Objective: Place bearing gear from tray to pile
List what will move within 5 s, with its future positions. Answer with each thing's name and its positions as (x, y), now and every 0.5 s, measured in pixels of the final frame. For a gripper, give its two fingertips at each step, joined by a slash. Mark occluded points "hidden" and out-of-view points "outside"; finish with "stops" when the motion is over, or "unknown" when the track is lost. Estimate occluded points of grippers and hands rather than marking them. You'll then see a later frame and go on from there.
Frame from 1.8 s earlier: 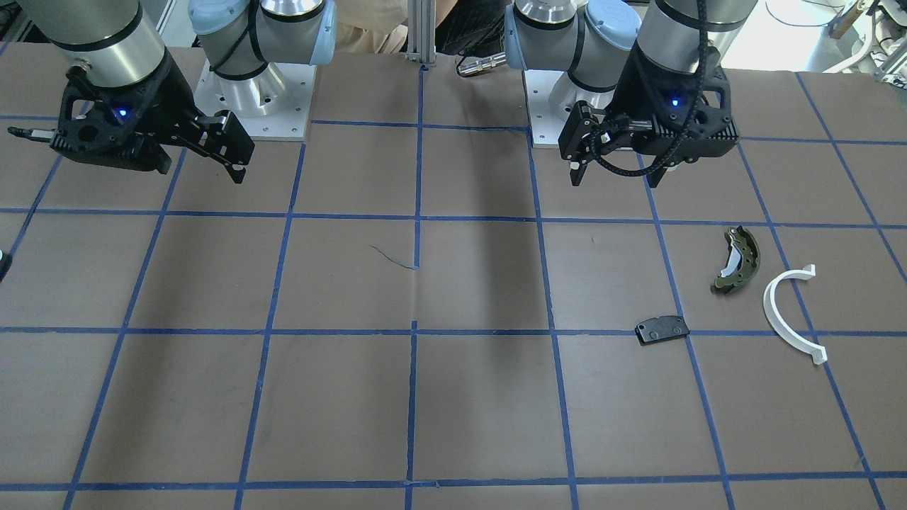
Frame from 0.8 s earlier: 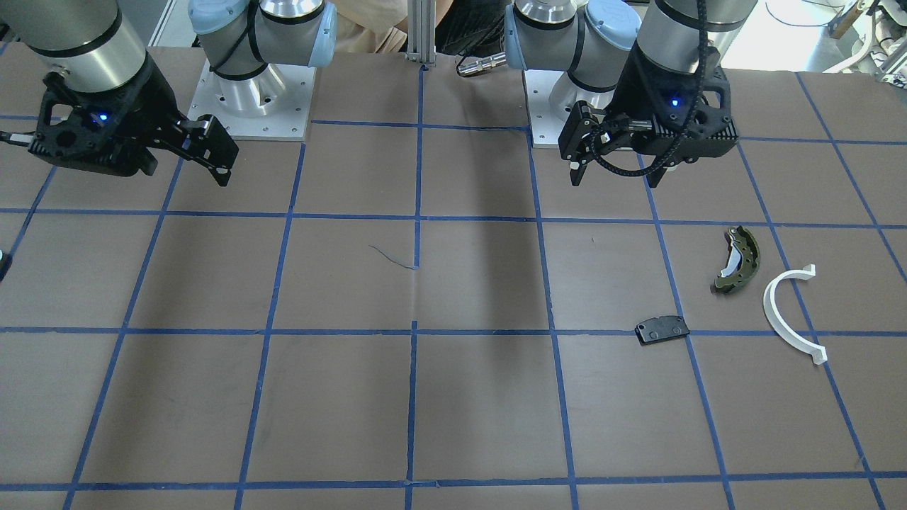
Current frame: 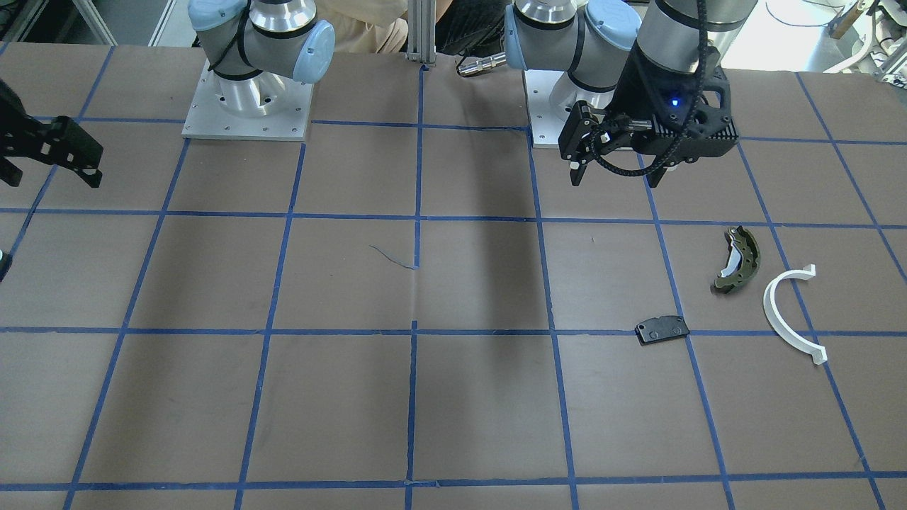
robot's right gripper: (96, 185)/(23, 183) outside outside outside outside outside outside outside outside outside (62, 293)/(53, 294)

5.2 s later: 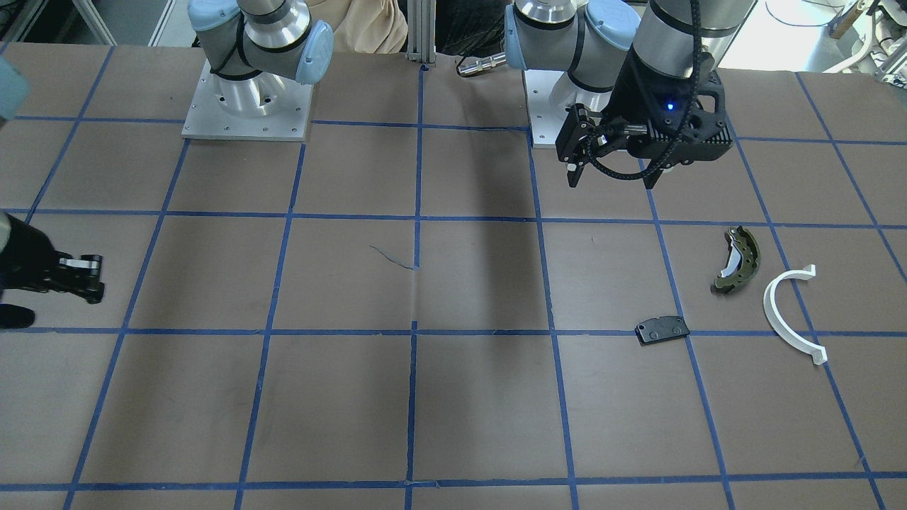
robot's left gripper: (642, 185)/(573, 184) (642, 185)/(573, 183) (641, 185)/(573, 183) (641, 185)/(573, 183) (640, 185)/(571, 184) (638, 186)/(569, 184) (629, 195)/(562, 191) (590, 253)/(534, 253) (515, 285)/(464, 290) (474, 285)/(426, 288) (471, 283)/(424, 285)
robot's right gripper: (134, 291)/(124, 292) (279, 284)/(271, 283) (382, 290)/(374, 289) (435, 284)/(428, 283) (462, 282)/(455, 281) (468, 285)/(442, 281) (415, 281)/(373, 275) (276, 275)/(220, 273) (122, 275)/(63, 281) (7, 259)/outside outside

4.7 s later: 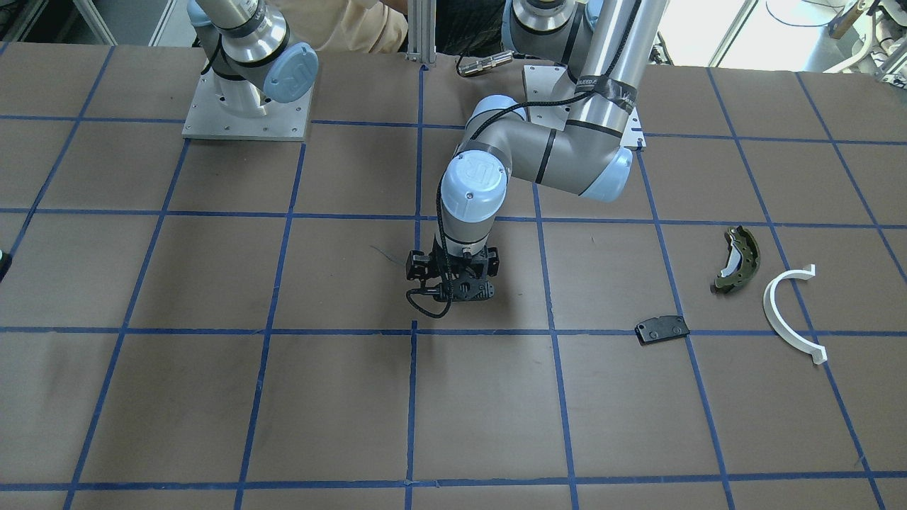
robot's left gripper: (471, 282)/(424, 284) (471, 284)/(425, 286) (456, 288)/(441, 289) (474, 300)/(461, 300) (591, 304)/(578, 304) (681, 296)/(668, 295) (679, 282)/(667, 282) (679, 278)/(667, 278) (695, 276)/(652, 275) (688, 266)/(637, 269) (678, 218)/(618, 220)
robot's right gripper: outside outside outside outside outside outside outside outside outside (120, 243)/(106, 244) (225, 239)/(210, 238)

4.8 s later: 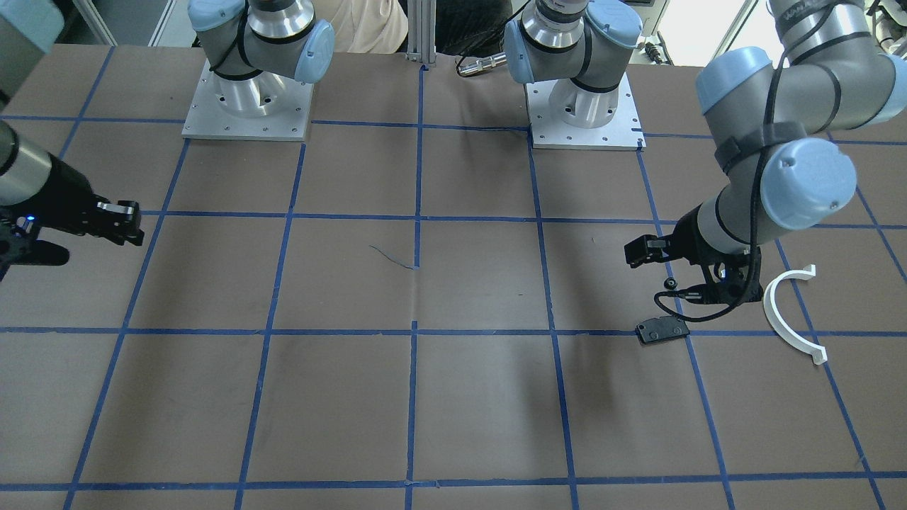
robot's left gripper: (680, 237)/(623, 240) (675, 189)/(610, 187) (621, 195)/(554, 192) (629, 195)/(560, 190) (639, 189)/(571, 183) (639, 188)/(571, 182) (635, 191)/(568, 185) (603, 241)/(544, 238) (544, 276)/(494, 279) (496, 278)/(450, 283) (491, 274)/(446, 276)
robot's right gripper: (186, 239)/(172, 238) (292, 244)/(279, 242) (386, 253)/(373, 251) (437, 262)/(425, 260) (463, 270)/(451, 268) (473, 274)/(455, 271) (464, 269)/(414, 263) (387, 255)/(331, 254) (313, 245)/(252, 242) (256, 209)/(193, 205) (235, 193)/(169, 187)

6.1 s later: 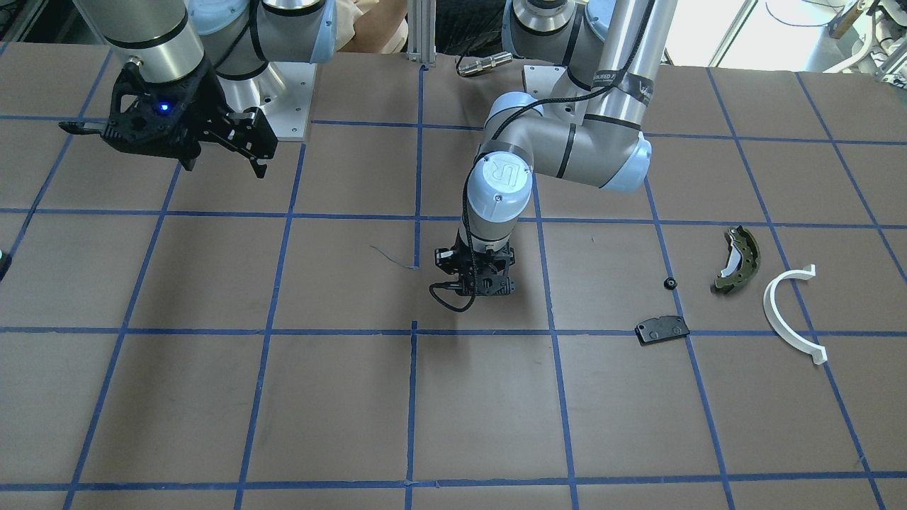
robot's left gripper: (491, 284)/(479, 285) (590, 289)/(578, 289) (666, 282)/(654, 281) (687, 284)/(675, 284) (690, 283)/(678, 283) (696, 282)/(677, 281) (716, 281)/(668, 279) (712, 261)/(659, 255) (727, 214)/(665, 208) (733, 191)/(667, 185) (656, 188)/(590, 182)

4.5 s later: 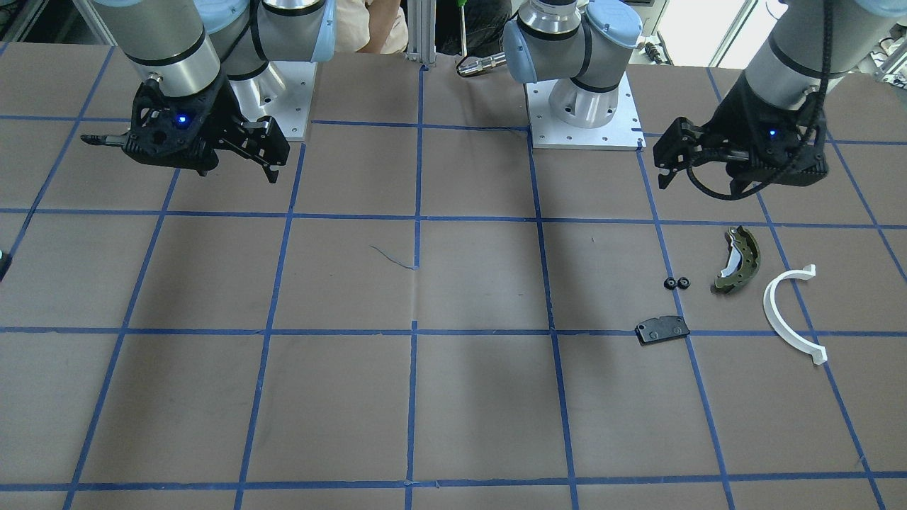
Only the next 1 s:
robot's left gripper: (727, 192)/(662, 185) (649, 186)/(583, 181) (628, 185)/(562, 180)

